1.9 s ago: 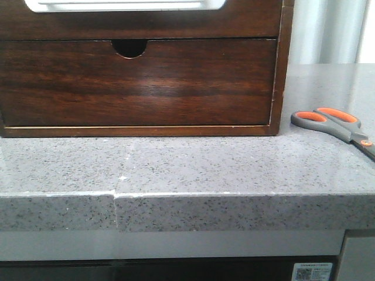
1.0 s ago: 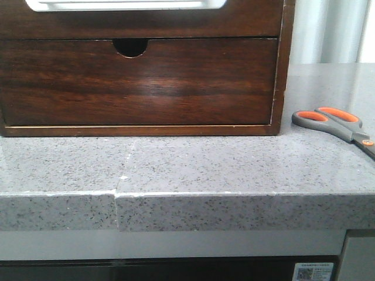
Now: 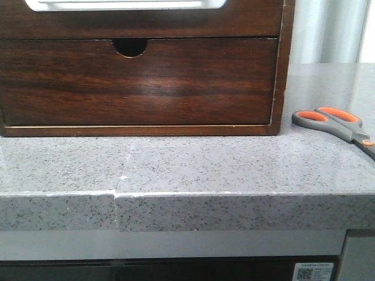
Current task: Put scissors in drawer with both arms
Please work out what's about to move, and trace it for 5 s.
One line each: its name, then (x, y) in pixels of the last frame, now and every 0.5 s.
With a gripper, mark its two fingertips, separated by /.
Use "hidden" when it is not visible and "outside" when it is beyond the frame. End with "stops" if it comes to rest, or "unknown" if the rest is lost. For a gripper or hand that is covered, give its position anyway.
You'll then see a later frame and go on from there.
left gripper: outside outside outside outside outside outside outside outside (67, 5)/(55, 0) (76, 9)/(63, 0) (69, 5)/(60, 0)

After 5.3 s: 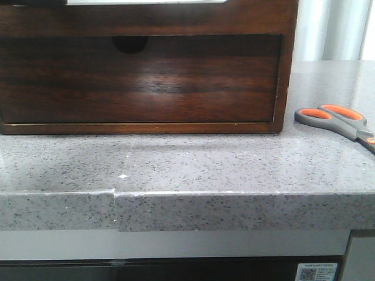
grey and orange scissors: (342, 125) (342, 125) (342, 125) (342, 125) (342, 125) (342, 125) (342, 125) (342, 125) (344, 122) (352, 114) (357, 109)
wooden drawer with white handle: (146, 18) (155, 22) (164, 27) (173, 31) stops

